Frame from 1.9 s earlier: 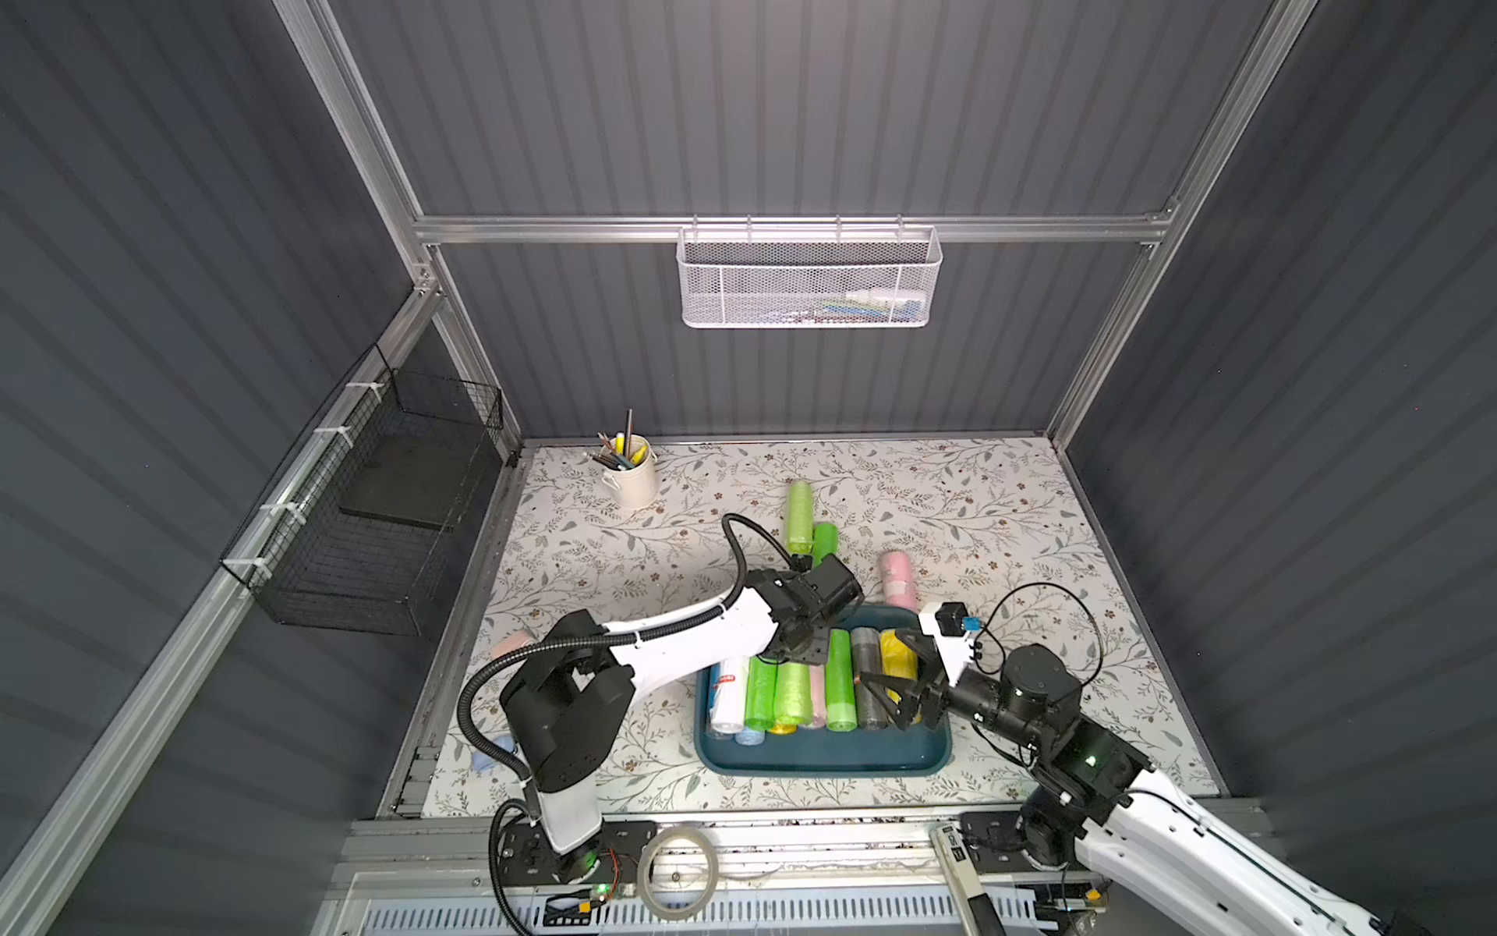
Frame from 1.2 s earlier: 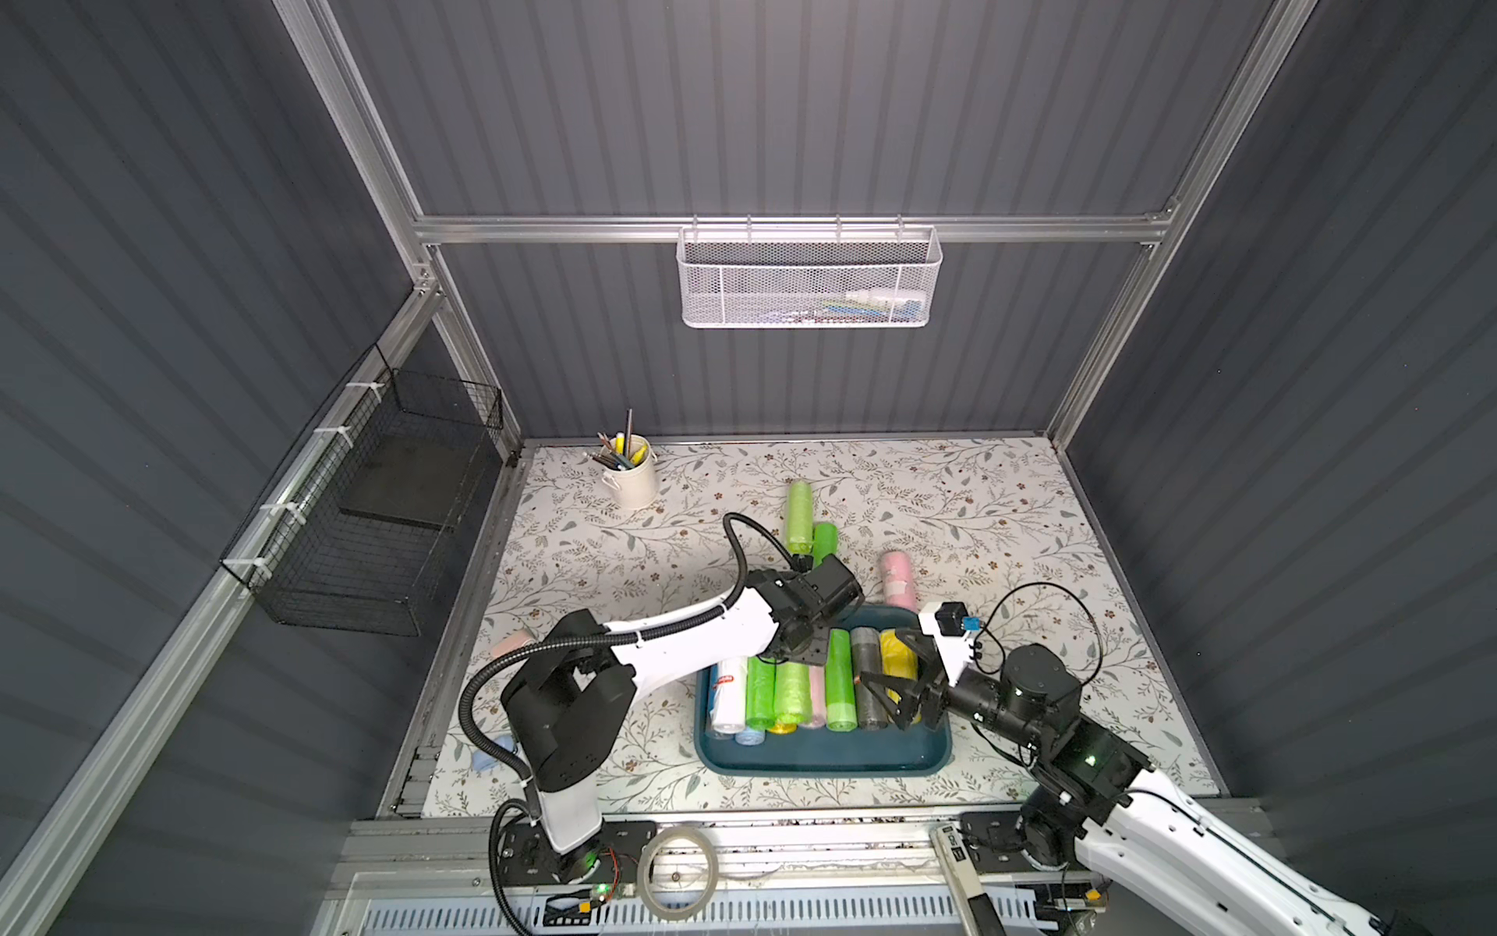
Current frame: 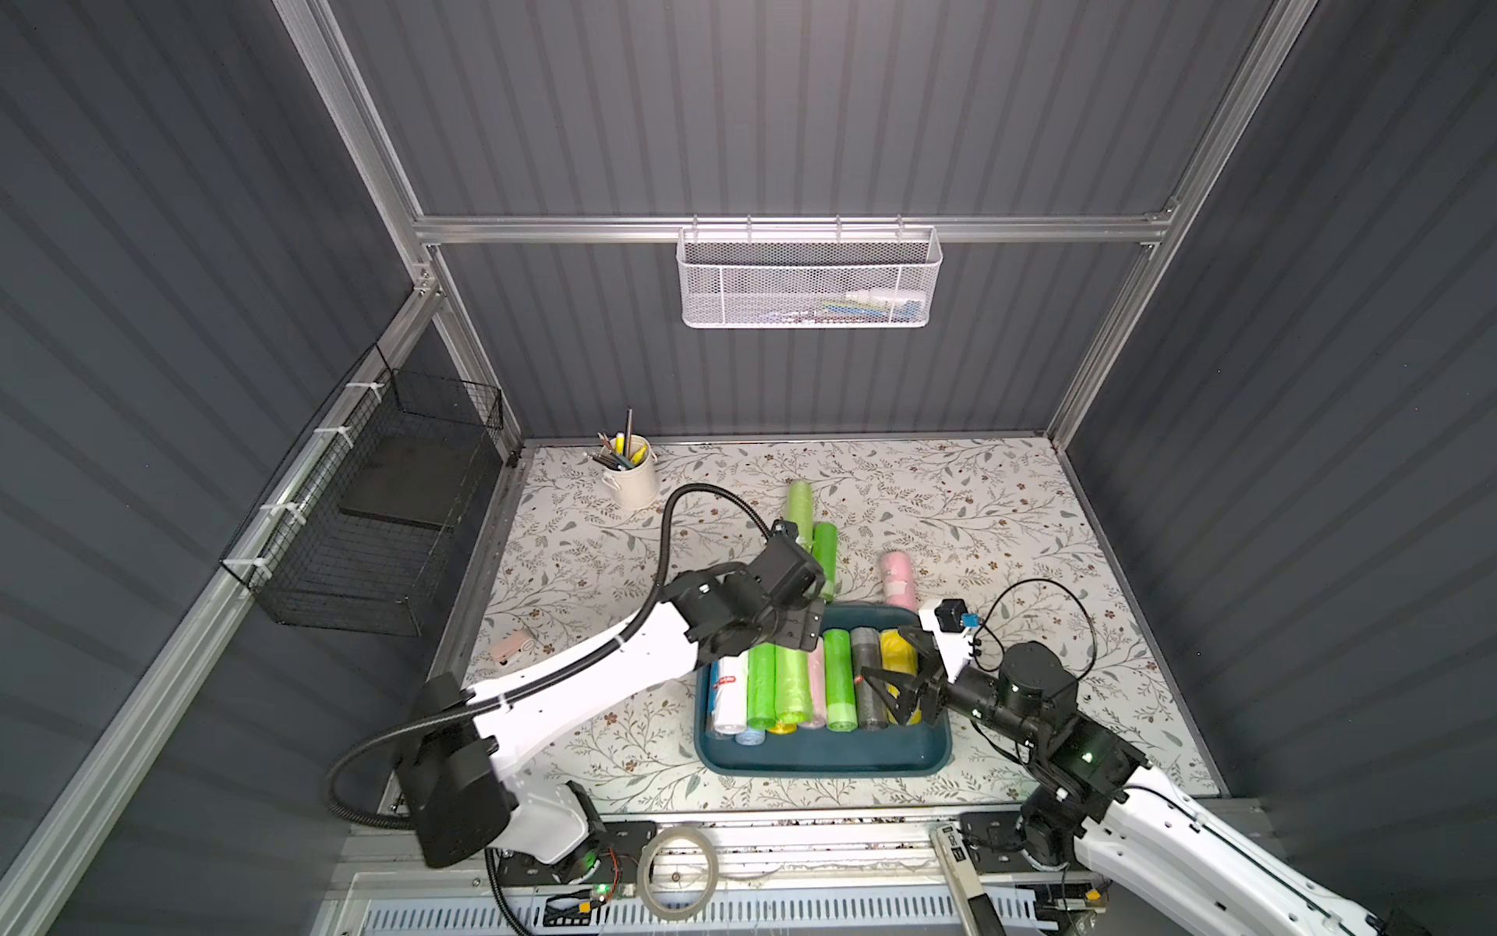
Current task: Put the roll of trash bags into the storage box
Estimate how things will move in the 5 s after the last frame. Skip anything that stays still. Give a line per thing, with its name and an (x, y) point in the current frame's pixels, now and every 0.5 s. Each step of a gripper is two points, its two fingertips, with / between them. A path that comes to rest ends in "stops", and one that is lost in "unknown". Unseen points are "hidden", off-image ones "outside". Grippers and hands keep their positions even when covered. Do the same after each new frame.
pink trash bag roll: (898, 580) (898, 580) (898, 580) (898, 580) (903, 578) (919, 568) (941, 557) (918, 594) (883, 628) (854, 638) (841, 645)
robot's left gripper: (756, 600)/(812, 615) (751, 608)/(797, 654) (804, 589)/(827, 651) (783, 569)/(814, 630) (774, 560)/(809, 619) (771, 556)/(808, 615) (768, 559)/(804, 618) (777, 585)/(798, 655) (778, 596)/(796, 666) stops
robot's right gripper: (864, 669)/(897, 631) (879, 642)/(922, 621) (908, 569)/(957, 572) (887, 573)/(929, 573) (882, 582)/(919, 581) (903, 569)/(924, 568) (941, 529)/(963, 528) (901, 578)/(919, 579) (864, 619)/(881, 619) (838, 627)/(855, 628) (827, 633)/(844, 634)

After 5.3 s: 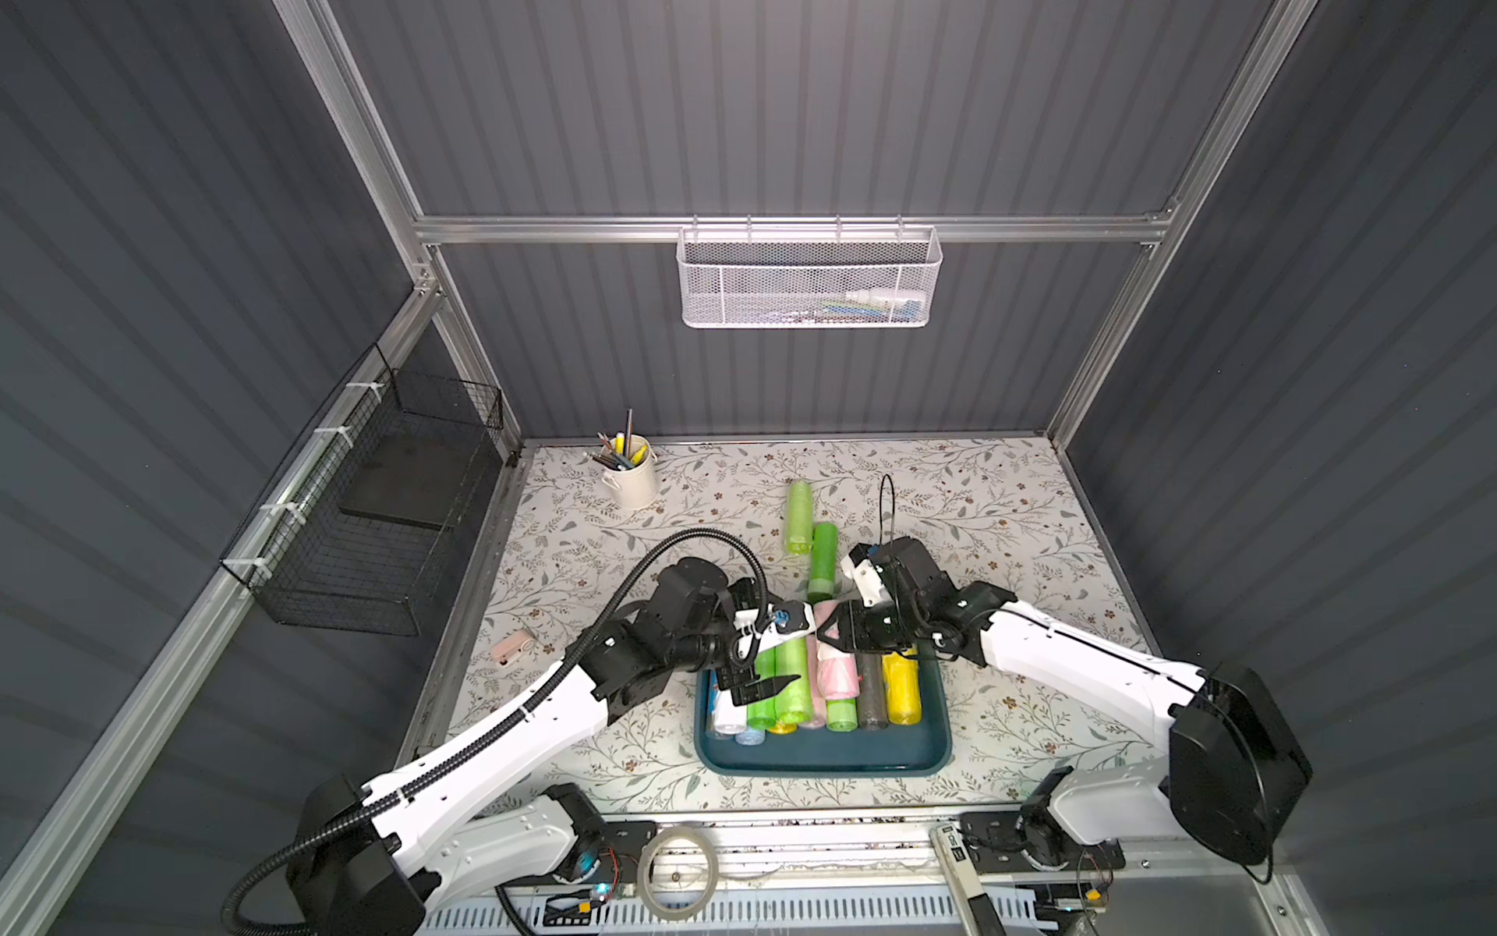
robot's left gripper: (781, 604)/(796, 674) (782, 604)/(797, 674) (782, 604)/(796, 673) (782, 604)/(797, 674) (783, 605)/(797, 674) (783, 604)/(797, 674) (783, 605)/(797, 674) (783, 606)/(797, 675) (783, 606)/(797, 675) (779, 601)/(795, 670) (726, 544)/(763, 597)
robot's right gripper: (820, 635)/(837, 636) (814, 648)/(831, 648) (810, 652)/(827, 653) (815, 661)/(832, 663) (815, 661)/(832, 663) (813, 661)/(833, 662) (813, 660)/(838, 662) (811, 658)/(844, 659) (808, 648)/(847, 647) (815, 603)/(858, 602) (810, 546)/(858, 546)

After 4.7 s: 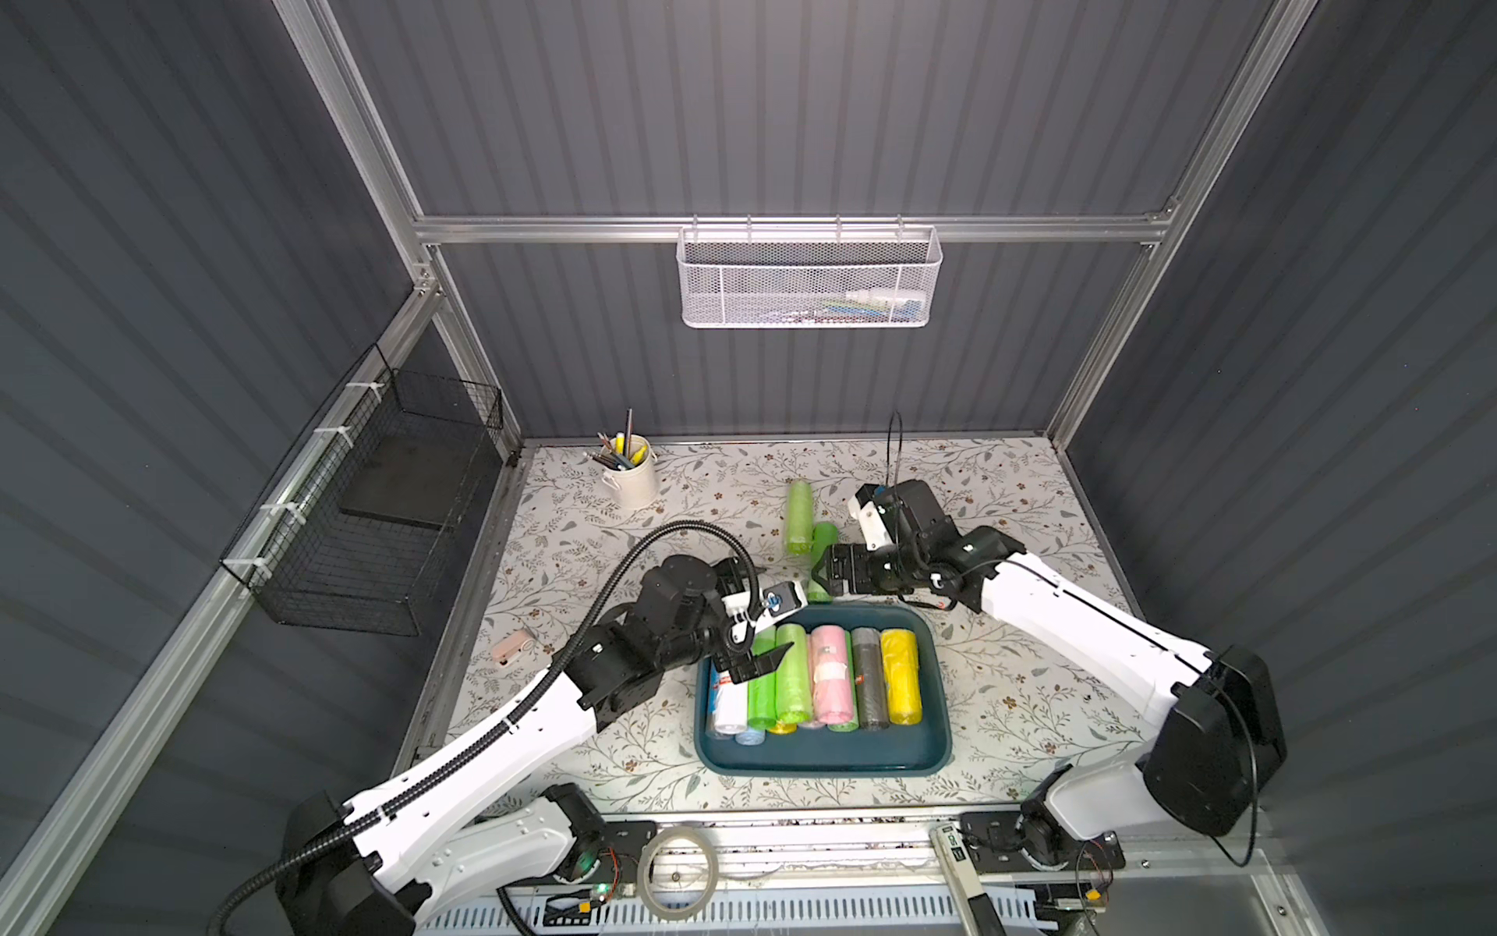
bright green trash bag roll: (823, 562) (823, 562) (823, 562) (823, 562) (847, 562) (888, 549) (918, 550) (896, 607) (886, 633) (877, 653) (870, 660)
robot's left gripper: (763, 573)/(788, 639) (722, 542)/(762, 593) (722, 542)/(762, 593) (722, 542)/(762, 593) (722, 541)/(762, 593) (734, 550)/(771, 603) (778, 585)/(799, 651) (782, 594)/(798, 662) (788, 603)/(800, 673) (793, 616)/(801, 684) (793, 616)/(801, 684)
robot's right gripper: (815, 575)/(860, 574) (806, 543)/(851, 542) (811, 549)/(848, 548) (811, 567)/(845, 566) (827, 562)/(851, 560) (877, 541)/(898, 542) (900, 548)/(921, 549) (874, 622)/(894, 621) (868, 652)/(888, 653) (859, 657)/(879, 659) (851, 665)/(872, 667)

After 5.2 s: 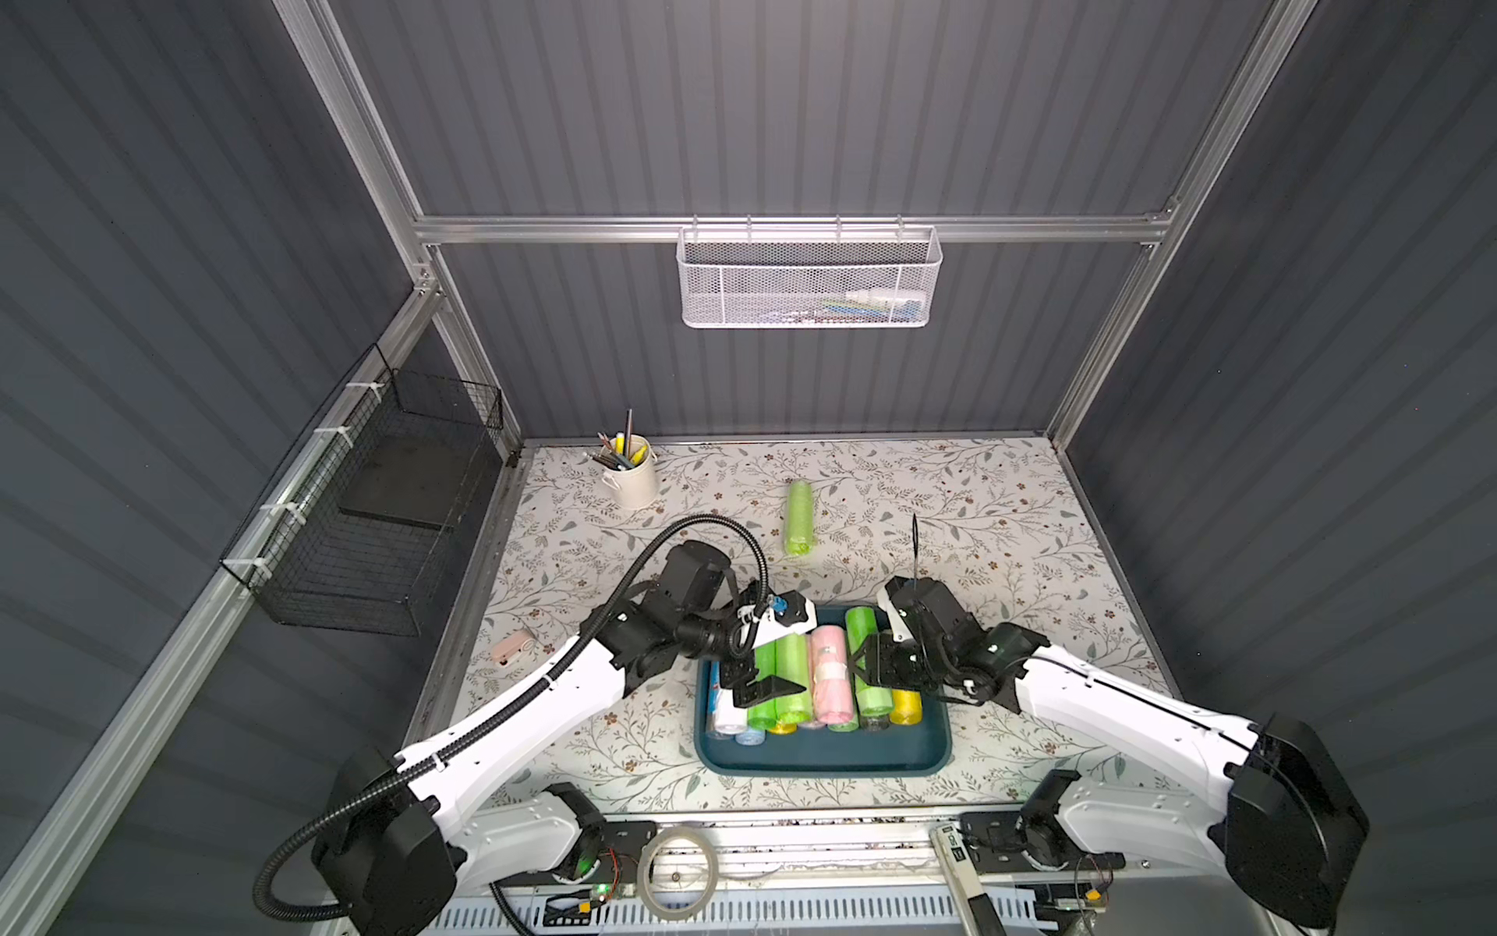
robot's left gripper: (794, 618)/(802, 685) (794, 619)/(802, 686) (796, 621)/(803, 688) (797, 623)/(804, 690) (798, 623)/(805, 691) (798, 623)/(805, 691) (798, 623)/(805, 691) (792, 607)/(803, 676) (736, 542)/(778, 595) (724, 528)/(771, 579) (720, 526)/(768, 577)
robot's right gripper: (851, 664)/(872, 666) (852, 664)/(873, 667) (852, 667)/(875, 671) (849, 667)/(873, 671) (848, 665)/(872, 669) (848, 661)/(876, 665) (853, 654)/(881, 658) (820, 580)/(872, 579) (787, 513)/(837, 509) (781, 511)/(820, 507) (781, 523)/(813, 519)

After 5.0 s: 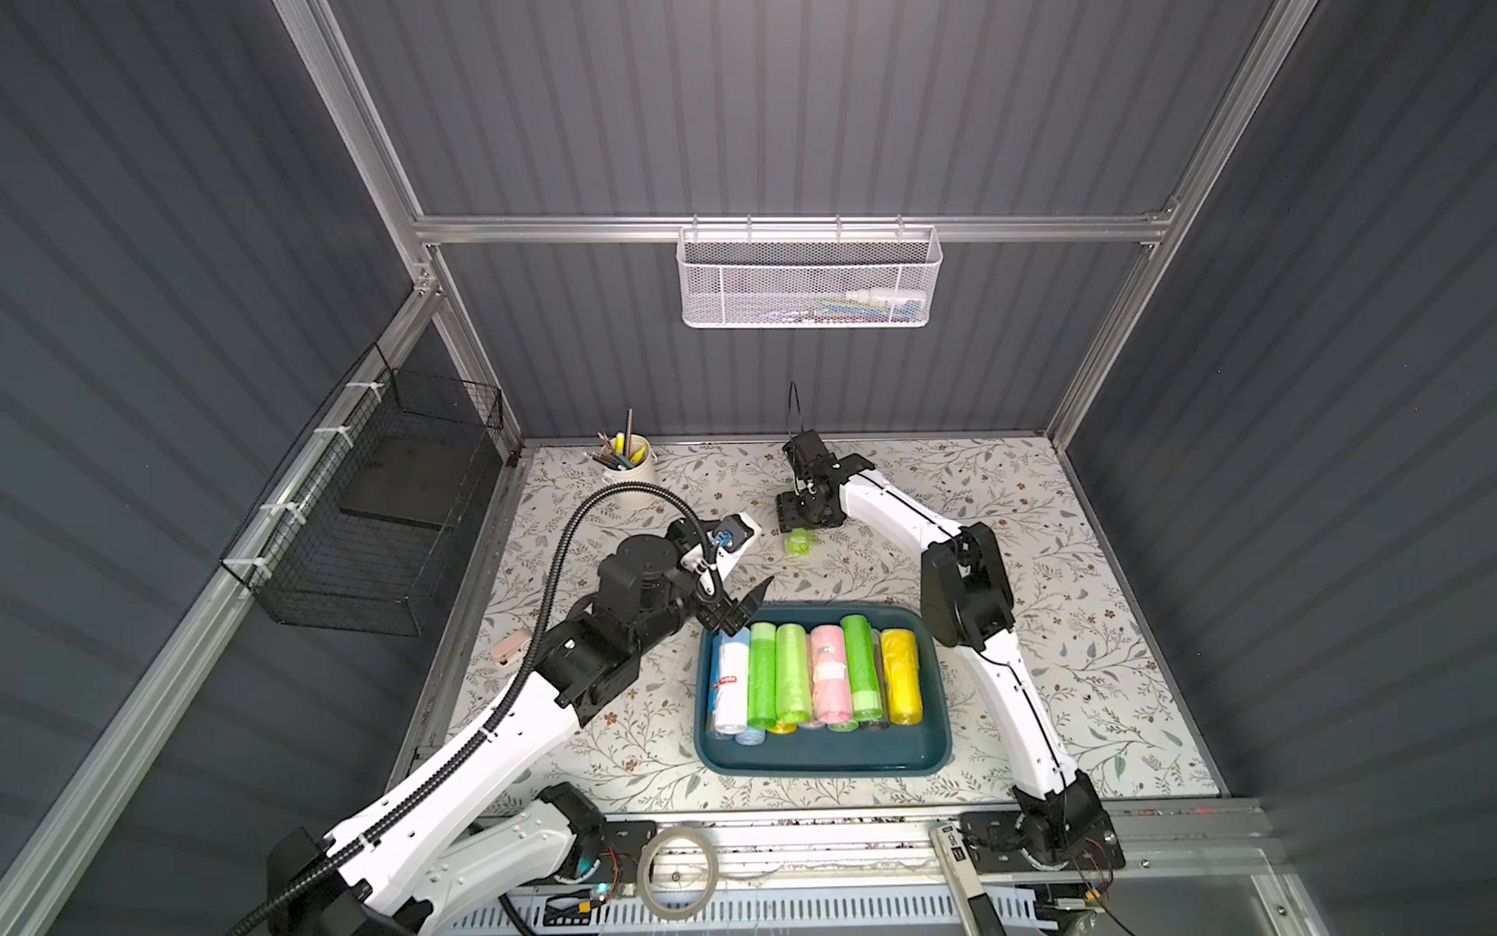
light green trash bag roll: (798, 517) (823, 514) (866, 529) (922, 556) (928, 597) (906, 641) (907, 660) (901, 665) stops
robot's left gripper: (720, 526)/(768, 577) (719, 526)/(767, 576) (723, 529)/(769, 580) (775, 556)/(806, 617) (808, 602)/(819, 675) (810, 614)/(818, 687) (812, 621)/(819, 694) stops
robot's right gripper: (781, 523)/(813, 519) (802, 528)/(823, 526) (868, 508)/(889, 509) (920, 550)/(944, 553) (907, 605)/(930, 607) (890, 651)/(912, 652) (888, 669)/(911, 671) (879, 673)/(902, 675) stops

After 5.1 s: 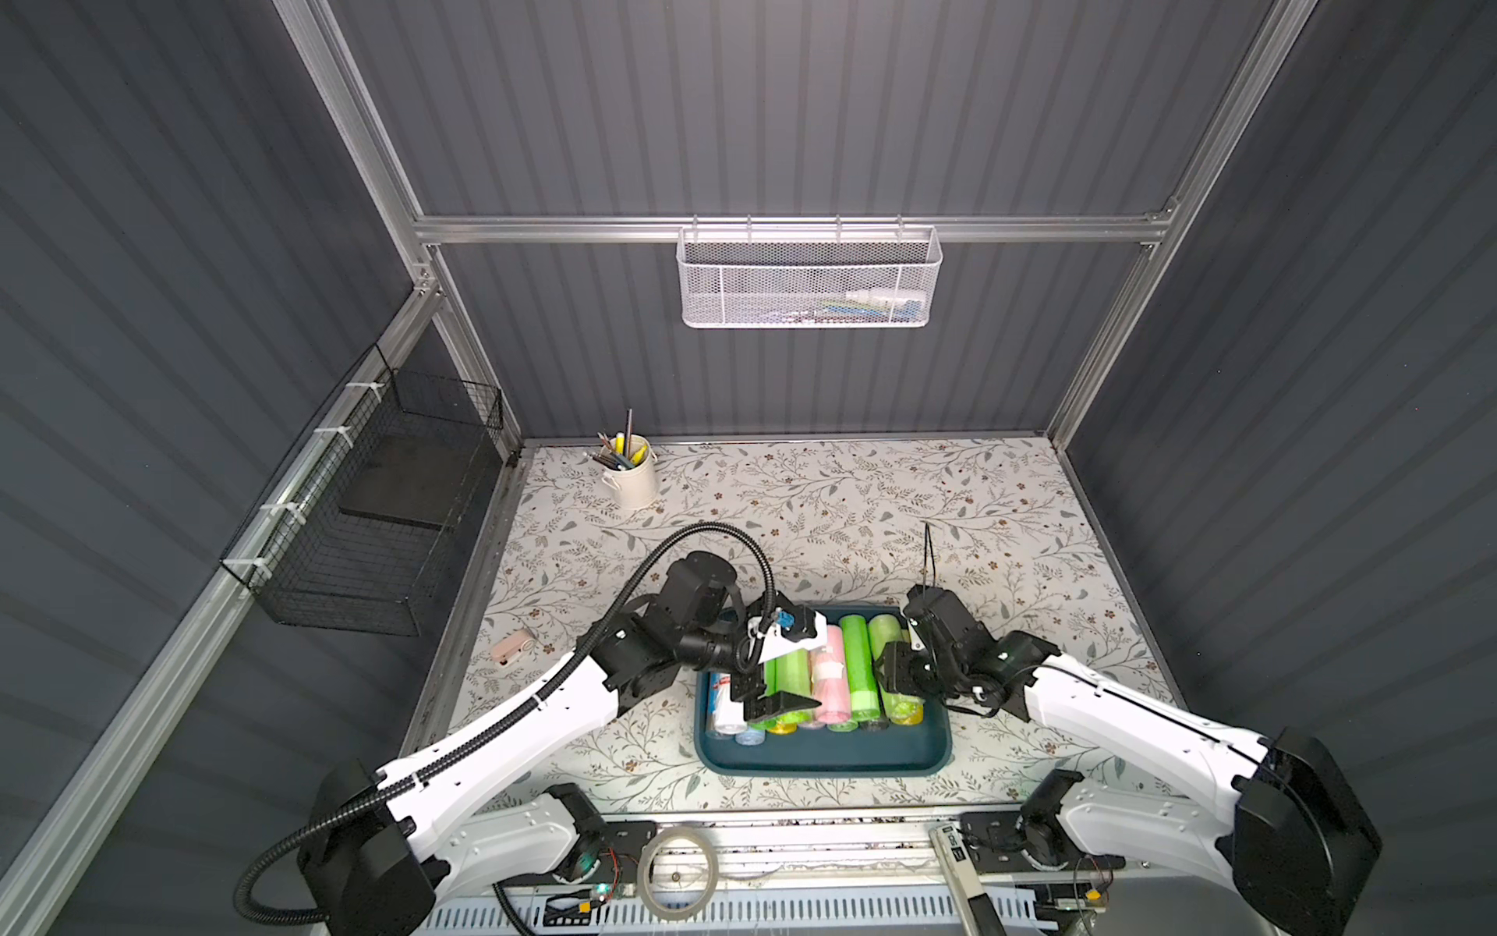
robot's left gripper: (814, 629)/(818, 702) (814, 629)/(818, 702) (813, 631)/(817, 703) (813, 631)/(817, 703) (812, 628)/(817, 701) (751, 560)/(785, 628) (607, 553)/(676, 568) (561, 626)/(620, 622) (581, 584)/(637, 582) (581, 566)/(634, 563) (583, 567)/(637, 564)
robot's right gripper: (875, 669)/(900, 672) (873, 668)/(902, 671) (872, 664)/(903, 668) (875, 660)/(912, 664) (872, 645)/(925, 649) (950, 579)/(1008, 592) (980, 584)/(1040, 600) (974, 605)/(1036, 609) (959, 566)/(1018, 564) (974, 548)/(1028, 550) (970, 548)/(1024, 549)

